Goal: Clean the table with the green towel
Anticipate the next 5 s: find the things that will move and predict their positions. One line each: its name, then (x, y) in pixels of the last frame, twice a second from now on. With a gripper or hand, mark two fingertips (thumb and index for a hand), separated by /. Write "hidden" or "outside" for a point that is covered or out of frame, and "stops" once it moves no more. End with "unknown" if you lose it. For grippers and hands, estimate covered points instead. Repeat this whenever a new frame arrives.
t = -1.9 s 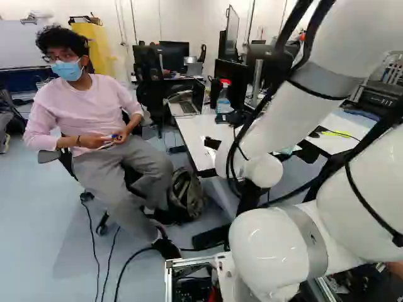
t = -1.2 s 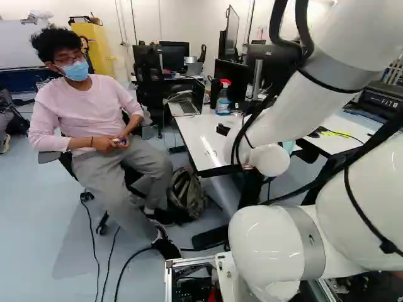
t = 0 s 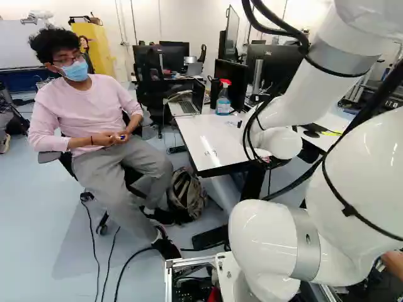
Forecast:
green towel: (274, 141) (274, 141) (274, 141) (274, 141) (274, 141) (274, 141) (274, 141) (274, 141) (273, 140) (272, 139) (267, 131)
operator's hand: (384, 255)/(392, 252) (379, 248)/(394, 242) stops
robot's right gripper: (243, 123)/(271, 127) (252, 127)/(280, 131) (259, 129)/(287, 135) (260, 131)/(287, 136) (259, 132)/(285, 137) (259, 134)/(284, 139) (260, 135)/(285, 140) (261, 135)/(284, 140) (270, 138)/(273, 139) (270, 136)/(273, 137) (268, 127)/(271, 128)

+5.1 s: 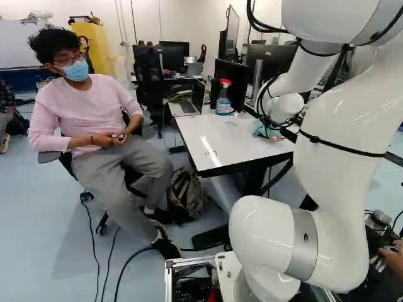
green towel: (266, 130) (258, 120) (250, 115) (243, 114) (239, 114) (237, 116) (236, 118) (236, 120) (236, 122) (237, 124) (237, 125)
robot's right gripper: (266, 125)/(269, 126) (259, 116)/(262, 117) (251, 111)/(253, 111) (243, 109)/(245, 109) (238, 109)/(241, 109) (236, 111)/(239, 111) (236, 115)/(238, 115) (236, 116)/(238, 116) (235, 118)/(238, 118) (235, 122)/(238, 122) (235, 124)/(237, 124)

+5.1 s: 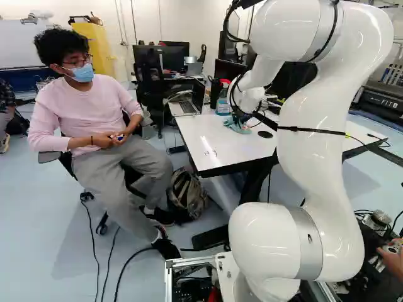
green towel: (237, 125) (237, 125) (233, 121) (226, 121) (224, 123) (227, 126) (234, 128) stops
robot's right gripper: (235, 124)/(237, 124) (236, 122)/(238, 123) (231, 120)/(234, 120) (224, 119)/(226, 119) (222, 122)/(224, 122) (225, 125)/(227, 125) (233, 126)/(235, 126) (239, 124)/(241, 125) (236, 121)/(238, 121) (228, 120)/(230, 120) (224, 122)/(227, 122)

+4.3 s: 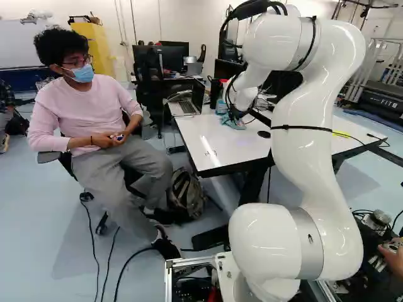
green towel: (232, 122) (233, 124) (233, 126) (234, 127) (234, 129) (235, 130) (235, 130) (236, 130) (236, 129) (238, 124) (237, 121)
robot's right gripper: (231, 120)/(233, 120) (225, 121)/(227, 121) (227, 124)/(229, 124) (234, 125)/(237, 125) (237, 123)/(239, 123) (235, 125)/(237, 125) (232, 131)/(235, 131) (232, 130)/(235, 130) (234, 127)/(236, 127) (237, 119)/(239, 119) (236, 116)/(239, 117)

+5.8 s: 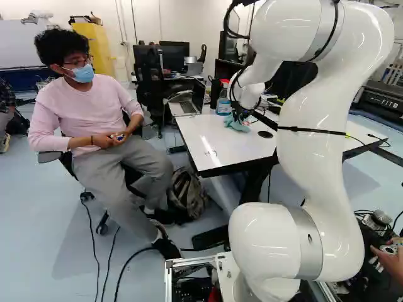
green towel: (237, 124) (237, 125) (237, 126) (238, 126) (236, 123) (229, 121) (225, 122) (227, 126) (232, 125) (238, 125) (235, 123)
robot's right gripper: (235, 121)/(238, 121) (235, 123)/(237, 123) (235, 125)/(237, 125) (238, 124)/(240, 124) (235, 120)/(237, 121) (228, 119)/(230, 119) (223, 120)/(225, 120) (225, 124)/(227, 124) (232, 125)/(234, 125) (237, 123)/(240, 124) (235, 120)/(237, 120)

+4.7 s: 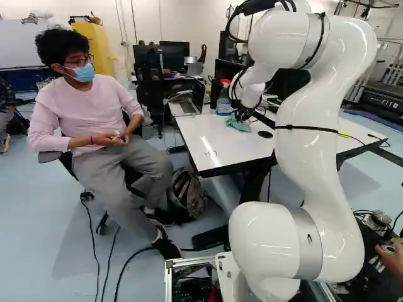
green towel: (238, 124) (232, 122) (228, 123) (229, 126) (231, 127) (234, 129) (236, 129) (237, 129) (234, 134) (232, 139) (232, 141)
hand of seated person on the left: (118, 133)/(122, 142) (117, 135)/(122, 142) (117, 134)/(121, 142) (115, 133)/(116, 141) (93, 105)/(95, 107) (72, 76)/(74, 73) (54, 50)/(58, 44) (55, 46)/(61, 42) (57, 46)/(63, 42) (58, 46)/(64, 42) (57, 47)/(63, 45)
hand of seated person on the right: (121, 135)/(122, 143) (121, 135)/(121, 143) (121, 134)/(120, 142) (118, 133)/(114, 140) (120, 133)/(116, 140) (121, 133)/(118, 140) stops
robot's right gripper: (237, 122)/(239, 122) (232, 120)/(234, 120) (226, 121)/(228, 121) (228, 124)/(230, 124) (228, 122)/(231, 122) (231, 123)/(234, 124) (235, 126)/(238, 126) (236, 125)/(239, 126) (231, 129)/(234, 129) (230, 135)/(233, 135) (230, 138)/(233, 138)

